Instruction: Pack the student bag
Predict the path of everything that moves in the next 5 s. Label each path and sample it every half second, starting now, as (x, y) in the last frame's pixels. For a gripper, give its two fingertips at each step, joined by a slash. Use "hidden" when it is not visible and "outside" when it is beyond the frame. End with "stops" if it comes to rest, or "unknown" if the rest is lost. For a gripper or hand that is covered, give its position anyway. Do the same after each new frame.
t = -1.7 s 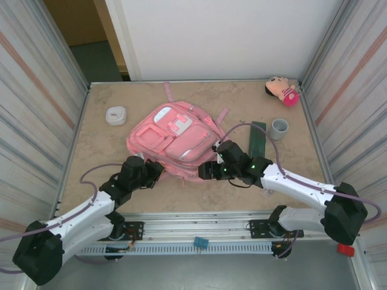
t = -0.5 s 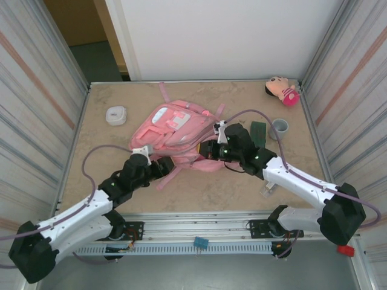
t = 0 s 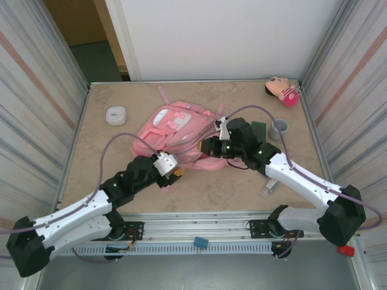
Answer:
pink backpack: (182, 137) (183, 138) (184, 140) (186, 142) (190, 140) (193, 139) (195, 138) (197, 138) (194, 139) (190, 139) (187, 139)
robot's left gripper: (171, 155)/(181, 170) (184, 154)/(187, 161) (175, 159)/(175, 159) (176, 164)/(176, 164) (177, 163)/(178, 163) (182, 162)/(182, 162) (183, 161)/(183, 161) (184, 157)/(185, 158) (185, 152)/(192, 169) (193, 156)/(193, 156) (188, 158)/(188, 158)
robot's right gripper: (199, 145)/(200, 145) (200, 147)/(200, 147) (203, 141)/(211, 146) (212, 142)/(216, 148) (207, 160)/(216, 157) (196, 174)/(205, 171) (197, 163)/(200, 162) (205, 159)/(206, 158) (207, 168)/(208, 167) (213, 169)/(213, 169) (215, 169)/(216, 169)

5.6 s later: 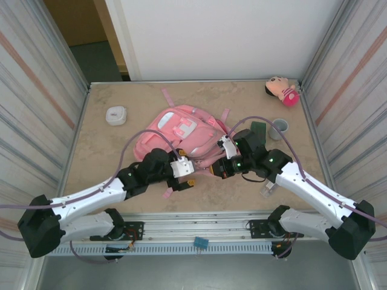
pink backpack: (184, 138) (184, 138) (186, 142) (188, 144) (189, 145) (190, 145) (183, 145) (179, 146) (176, 149) stops
robot's left gripper: (188, 156)/(194, 178) (195, 160)/(197, 165) (197, 164)/(198, 166) (198, 163)/(199, 165) (201, 162)/(201, 164) (198, 160)/(198, 162) (193, 155)/(199, 179) (198, 164)/(199, 167) (183, 164)/(186, 174) (193, 162)/(196, 172) (178, 163)/(180, 172)
robot's right gripper: (211, 168)/(211, 168) (210, 168)/(211, 168) (210, 168)/(210, 168) (209, 167)/(211, 167) (208, 164)/(211, 163) (215, 159)/(215, 159) (213, 166)/(214, 166) (206, 166)/(206, 166) (215, 159)/(216, 159) (204, 168)/(204, 168) (204, 167)/(204, 167)

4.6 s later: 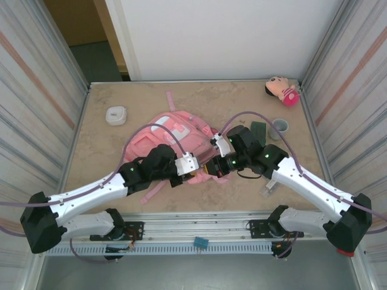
pink backpack: (177, 148) (174, 149) (172, 151) (172, 152) (172, 157) (172, 162) (172, 163) (174, 164) (178, 166) stops
robot's left gripper: (194, 165)/(195, 171) (175, 162)/(178, 177) (191, 160)/(197, 174) (198, 171)/(198, 172) (179, 175)/(179, 177) (185, 162)/(190, 184) (201, 171)/(203, 176) (189, 177)/(189, 178) (188, 174)/(187, 185) (189, 170)/(190, 191) (193, 170)/(196, 186)
robot's right gripper: (205, 168)/(205, 167) (204, 168)/(205, 168) (203, 170)/(203, 170) (213, 166)/(213, 166) (217, 160)/(217, 160) (210, 169)/(210, 169) (210, 170)/(210, 170) (223, 156)/(223, 156) (223, 149)/(225, 150) (227, 148)/(236, 149) (226, 157)/(235, 158)

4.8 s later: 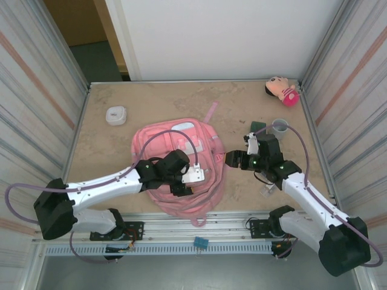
pink backpack: (180, 166) (179, 164) (177, 167) (176, 172) (175, 172) (175, 172) (177, 167) (178, 162) (182, 158) (184, 156) (186, 157)
robot's left gripper: (190, 169)/(193, 188) (193, 174)/(194, 175) (180, 164)/(180, 164) (175, 175)/(175, 176) (172, 173)/(172, 174) (172, 172)/(172, 173) (173, 167)/(173, 167) (177, 161)/(177, 162) (189, 157)/(189, 158) (191, 158)/(191, 159) (190, 159)/(191, 164)
robot's right gripper: (225, 156)/(235, 157) (226, 158)/(236, 157) (214, 154)/(224, 147) (204, 164)/(209, 153) (206, 162)/(210, 153) (208, 162)/(208, 160) (210, 157)/(210, 156) (205, 168)/(205, 168) (200, 168)/(200, 168) (209, 157)/(215, 160) (207, 152)/(207, 153)

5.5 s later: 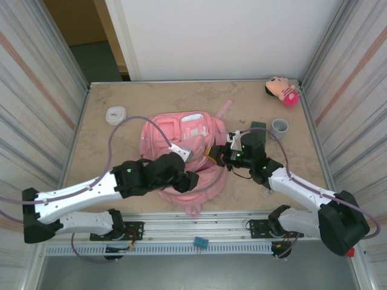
pink backpack: (184, 156) (184, 156) (184, 156) (185, 156) (191, 153) (197, 150) (199, 147) (204, 147) (201, 148) (198, 149) (193, 148)
robot's left gripper: (184, 172)/(196, 177) (187, 180)/(199, 180) (194, 180)/(195, 180) (196, 176)/(196, 176) (199, 171)/(200, 171) (191, 171)/(192, 171) (191, 165)/(191, 165) (172, 151)/(173, 151) (166, 143)/(171, 144) (151, 138)/(168, 143) (143, 136)/(162, 141)
robot's right gripper: (206, 151)/(206, 152) (206, 152)/(206, 152) (206, 152)/(206, 152) (205, 148)/(208, 154) (207, 153)/(208, 154) (210, 143)/(214, 149) (211, 145)/(212, 146) (210, 137)/(211, 138) (208, 133)/(209, 134) (197, 130)/(198, 131) (178, 128)/(182, 130)

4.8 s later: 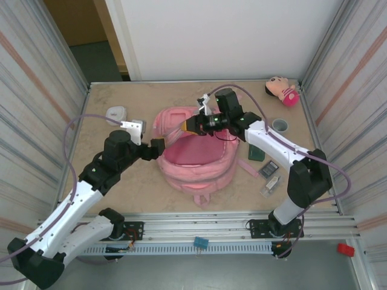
pink backpack: (196, 150) (193, 147) (193, 146) (193, 146) (193, 146) (193, 146) (193, 143) (192, 138) stops
dark green pencil case: (258, 141) (258, 141) (258, 141) (258, 141) (257, 140) (255, 134) (252, 128) (249, 129) (238, 133) (217, 141) (205, 146)
robot's left gripper: (144, 135)/(163, 139) (144, 137)/(163, 141) (150, 141)/(168, 144) (152, 143)/(169, 145) (156, 142)/(173, 145) (185, 153)/(194, 171) (189, 148)/(196, 164) (193, 151)/(193, 152) (191, 143)/(191, 143) (187, 125)/(187, 125) (186, 129)/(190, 135)
robot's right gripper: (182, 127)/(183, 127) (187, 136)/(194, 139) (241, 143)/(257, 150) (247, 147)/(267, 150) (251, 143)/(265, 145) (249, 132)/(262, 135) (245, 132)/(257, 135) (242, 133)/(254, 134) (230, 141)/(242, 136) (216, 162)/(223, 148) (209, 157)/(215, 144)

